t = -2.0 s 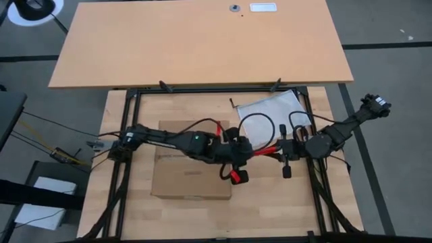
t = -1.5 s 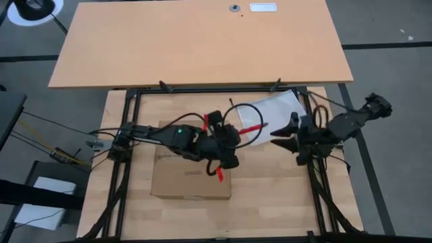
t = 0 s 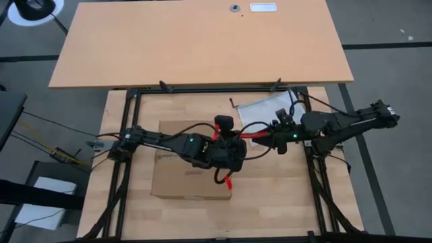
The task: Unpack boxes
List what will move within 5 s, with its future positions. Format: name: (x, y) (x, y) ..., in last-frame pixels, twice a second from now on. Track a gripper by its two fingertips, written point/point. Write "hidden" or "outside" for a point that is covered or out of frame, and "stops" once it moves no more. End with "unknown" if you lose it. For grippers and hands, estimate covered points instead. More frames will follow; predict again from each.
red box cutter: (249, 136) (249, 136) (249, 136) (249, 136) (250, 135) (250, 132) (250, 132) (254, 125) stops
robot's left gripper: (239, 131)/(239, 133) (241, 132)/(241, 134) (242, 132)/(242, 133) (242, 131)/(242, 133) (242, 131)/(242, 133) (239, 127)/(240, 129) (239, 126)/(239, 128) (245, 115)/(245, 117) (245, 111)/(245, 113) (244, 112)/(244, 114) (244, 115)/(245, 116)
robot's right gripper: (252, 140)/(252, 135) (250, 139)/(250, 134) (248, 138)/(248, 134) (248, 140)/(248, 136) (249, 142)/(248, 138) (260, 140)/(258, 132) (260, 145)/(258, 131) (258, 140)/(256, 128) (257, 139)/(255, 127) (257, 135)/(256, 124) (256, 133)/(256, 122)

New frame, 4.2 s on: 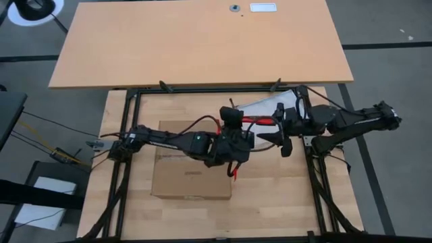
red box cutter: (255, 121) (255, 123) (255, 124) (255, 126) (255, 125) (256, 124) (256, 124) (256, 124) (261, 122) (271, 118) (268, 132)
robot's left gripper: (242, 110)/(242, 111) (245, 114)/(245, 115) (244, 115)/(245, 116) (244, 117)/(244, 118) (242, 113)/(243, 115) (245, 114)/(245, 116) (245, 113)/(245, 115) (245, 113)/(245, 115) (242, 113)/(243, 116) (231, 128)/(233, 134) (222, 168)/(223, 173)
robot's right gripper: (257, 136)/(256, 124) (257, 135)/(256, 124) (256, 133)/(256, 122) (255, 131)/(255, 118) (256, 131)/(255, 118) (256, 132)/(256, 118) (253, 132)/(253, 119) (253, 127)/(253, 121) (259, 125)/(259, 118) (273, 120)/(273, 113) (271, 133)/(271, 126)

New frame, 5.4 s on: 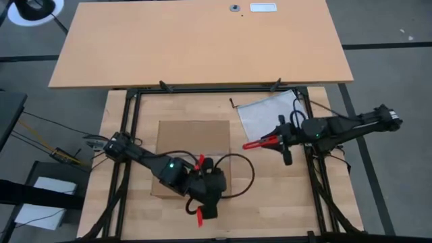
red box cutter: (261, 142) (257, 143) (253, 143) (250, 146) (249, 150) (250, 151) (253, 149) (261, 140) (261, 140) (262, 144) (263, 149)
brown cardboard box: (192, 159) (192, 159) (192, 159) (191, 160) (191, 161) (192, 158) (195, 154) (198, 153) stops
robot's left gripper: (219, 188)/(220, 193) (219, 194)/(219, 200) (218, 192)/(219, 198) (220, 189)/(221, 194) (216, 203)/(216, 209) (224, 187)/(224, 193) (227, 184)/(227, 190) (228, 183)/(229, 189) (228, 171)/(231, 177) (225, 144)/(231, 152) (242, 151)/(246, 158)
robot's right gripper: (261, 146)/(261, 139) (255, 147)/(255, 140) (254, 146)/(254, 139) (250, 152)/(249, 145) (250, 153)/(249, 146) (251, 156)/(250, 149) (255, 158)/(253, 151) (262, 144)/(262, 135) (263, 144)/(263, 135) (262, 149)/(260, 141) (261, 157)/(260, 149)

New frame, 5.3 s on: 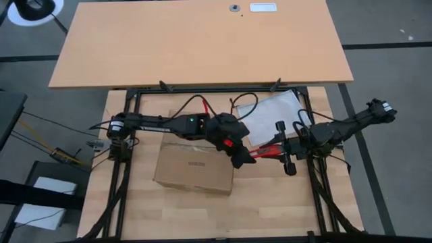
red box cutter: (264, 152) (263, 147) (261, 141) (262, 147) (261, 152) (261, 152) (262, 151) (263, 149) (264, 148) (263, 149) (260, 145)
robot's left gripper: (252, 156)/(255, 162) (256, 155)/(257, 157) (252, 145)/(253, 147) (253, 152)/(254, 154) (252, 157)/(253, 159) (251, 156)/(251, 158) (253, 152)/(254, 154) (256, 150)/(256, 152) (256, 151)/(257, 154) (256, 152)/(257, 154) (236, 147)/(238, 152)
robot's right gripper: (262, 157)/(260, 148) (263, 157)/(260, 147) (274, 149)/(269, 139) (267, 155)/(262, 146) (260, 162)/(256, 153) (258, 161)/(255, 153) (266, 155)/(262, 143) (267, 161)/(261, 148) (264, 159)/(259, 146) (260, 153)/(259, 149) (261, 146)/(260, 143)

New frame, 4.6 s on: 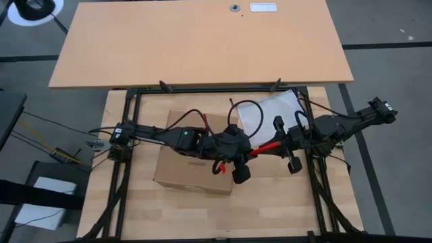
red box cutter: (263, 149) (259, 144) (246, 138) (227, 130) (226, 134) (221, 139) (216, 143) (221, 141) (226, 138) (232, 136) (239, 133)
brown cardboard box: (198, 153) (198, 153) (201, 153) (206, 153) (226, 148) (226, 148) (226, 148) (226, 148) (225, 147) stops
robot's left gripper: (256, 151)/(257, 154) (228, 146)/(230, 151) (183, 146)/(185, 150) (181, 166)/(181, 170) (194, 148)/(195, 153) (196, 148)/(199, 157) (196, 151)/(198, 160) (196, 151)/(199, 160) (194, 150)/(197, 159) (192, 150)/(195, 159) (188, 150)/(191, 159)
robot's right gripper: (260, 153)/(259, 150) (261, 145)/(261, 141) (244, 139)/(244, 136) (228, 131)/(228, 128) (227, 137)/(227, 134) (222, 142)/(221, 139) (213, 145)/(213, 143) (209, 148)/(208, 145) (218, 142)/(217, 140) (232, 136)/(231, 133) (239, 132)/(239, 130)

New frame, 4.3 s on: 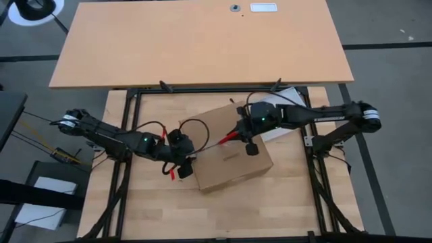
red box cutter: (229, 137) (236, 134) (244, 131) (248, 129) (238, 130) (228, 131) (212, 137) (200, 144) (201, 146) (206, 146) (219, 142)
robot's left gripper: (193, 150)/(195, 159) (190, 150)/(193, 160) (186, 150)/(189, 159) (185, 150)/(188, 159) (188, 146)/(190, 156) (188, 143)/(191, 153) (184, 150)/(185, 160) (185, 150)/(187, 160) (186, 150)/(187, 160) (185, 149)/(187, 159) (181, 149)/(183, 158)
robot's right gripper: (228, 138)/(227, 135) (237, 134)/(237, 131) (244, 131)/(243, 128) (251, 128)/(251, 125) (251, 126)/(251, 123) (237, 126)/(237, 123) (206, 138)/(206, 135) (200, 145)/(199, 142) (201, 147)/(201, 144) (204, 147)/(204, 144) (225, 143)/(225, 140)

